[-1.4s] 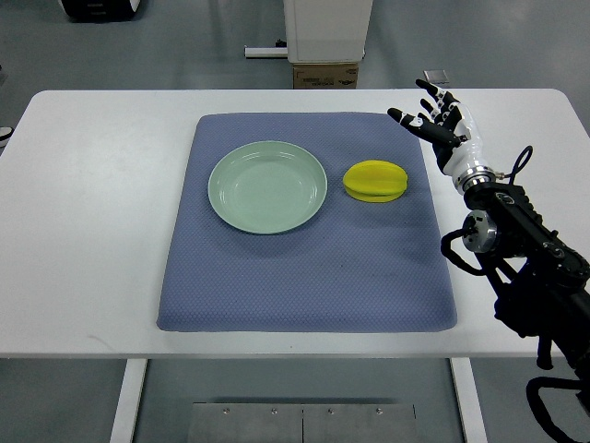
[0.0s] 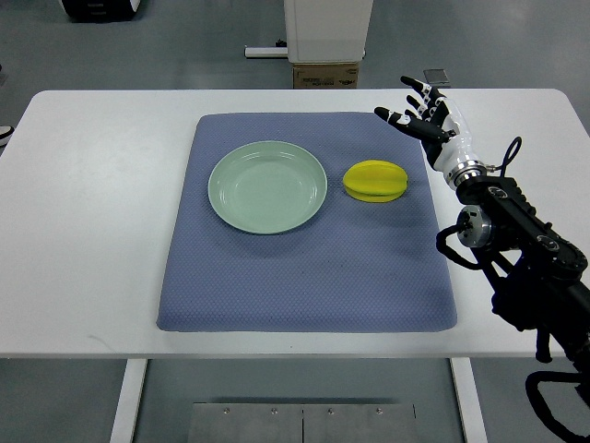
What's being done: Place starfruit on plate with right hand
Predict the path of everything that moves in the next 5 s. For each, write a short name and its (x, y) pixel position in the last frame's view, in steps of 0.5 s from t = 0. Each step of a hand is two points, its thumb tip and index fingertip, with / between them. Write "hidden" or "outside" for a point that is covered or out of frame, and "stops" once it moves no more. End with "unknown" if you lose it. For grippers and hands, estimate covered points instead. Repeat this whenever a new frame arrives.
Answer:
yellow starfruit: (375, 181) (375, 181) (375, 181) (375, 181) (375, 181) (375, 181) (368, 172) (368, 142) (335, 107) (299, 115) (285, 148)
black and white robot hand: (376, 111)/(402, 79) (372, 124)/(394, 88) (368, 137)/(386, 96) (364, 150)/(378, 104) (362, 175)/(370, 127) (356, 196)/(360, 147) (353, 186)/(355, 146) (354, 156)/(357, 119) (321, 123)/(328, 83) (287, 132)/(288, 91) (275, 164)/(268, 126)

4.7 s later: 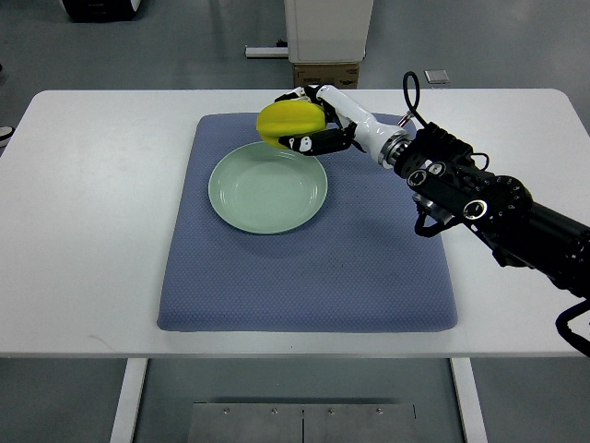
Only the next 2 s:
yellow starfruit: (290, 125) (281, 161) (278, 185) (283, 189) (288, 194)
black and white robot hand: (279, 141)/(275, 101) (272, 178)/(264, 140) (277, 186)/(272, 149) (301, 153)/(306, 116) (325, 121)/(340, 82)

